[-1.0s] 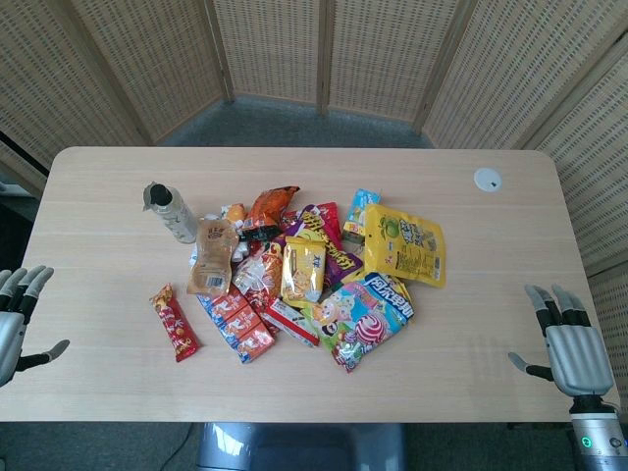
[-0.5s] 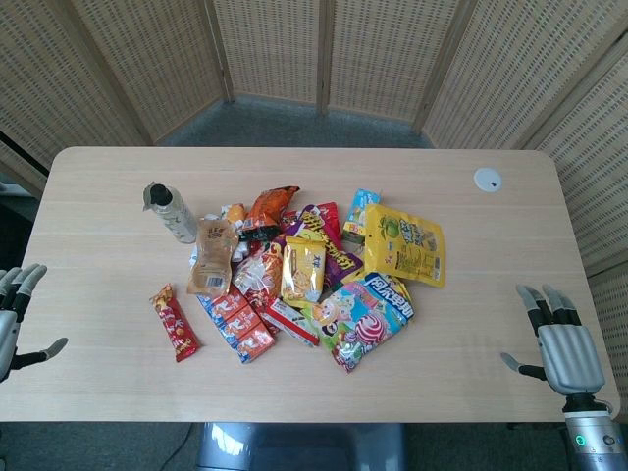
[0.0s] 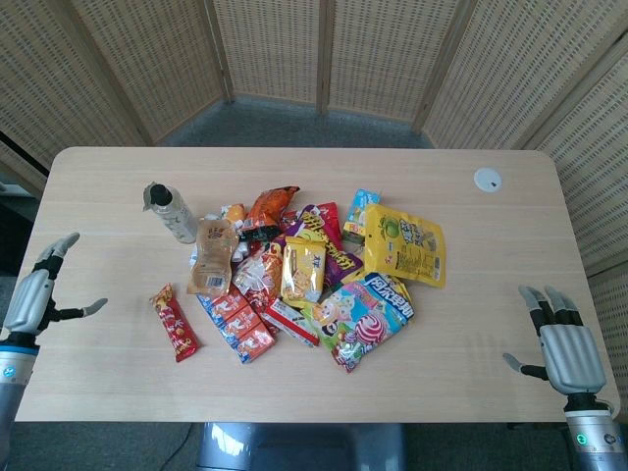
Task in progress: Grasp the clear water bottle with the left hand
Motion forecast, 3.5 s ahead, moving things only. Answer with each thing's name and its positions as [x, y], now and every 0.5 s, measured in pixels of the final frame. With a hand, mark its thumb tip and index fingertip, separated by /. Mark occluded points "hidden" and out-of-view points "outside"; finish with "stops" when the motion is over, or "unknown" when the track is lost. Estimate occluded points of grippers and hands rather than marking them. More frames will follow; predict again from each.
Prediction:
clear water bottle with black cap: [173, 213] [173, 213] [173, 213] [173, 213] [178, 212] [178, 216] [173, 206] [163, 190]
left robot hand: [106, 300]/[78, 235] [133, 267]/[101, 211] [157, 250]/[127, 198] [178, 238]/[153, 185] [189, 241]/[165, 193] [192, 233]/[173, 199] [188, 221]/[167, 189] [180, 207]/[153, 174]
right robot hand: [504, 354]/[520, 287] [500, 356]/[516, 290] [499, 358]/[513, 291] [496, 361]/[510, 294] [499, 360]/[515, 293] [503, 359]/[518, 292] [500, 360]/[516, 293] [498, 360]/[513, 293]

